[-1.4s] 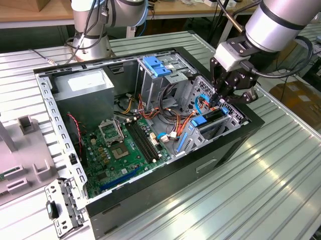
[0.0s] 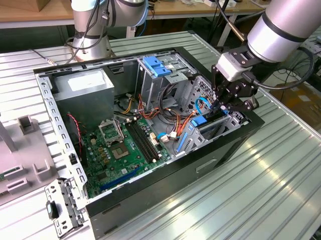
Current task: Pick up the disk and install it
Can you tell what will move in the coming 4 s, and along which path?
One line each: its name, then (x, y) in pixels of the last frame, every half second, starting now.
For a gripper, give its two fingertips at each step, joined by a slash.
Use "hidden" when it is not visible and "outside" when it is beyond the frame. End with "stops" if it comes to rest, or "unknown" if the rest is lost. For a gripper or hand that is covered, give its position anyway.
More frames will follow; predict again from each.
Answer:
gripper: (219, 106)/(221, 108) (219, 107)/(221, 109) (218, 107)/(220, 111) (217, 102)/(222, 108) (219, 105)/(219, 105) (218, 107)/(218, 107) (217, 109)/(217, 109) (220, 105)/(220, 105) (224, 101)/(224, 101)

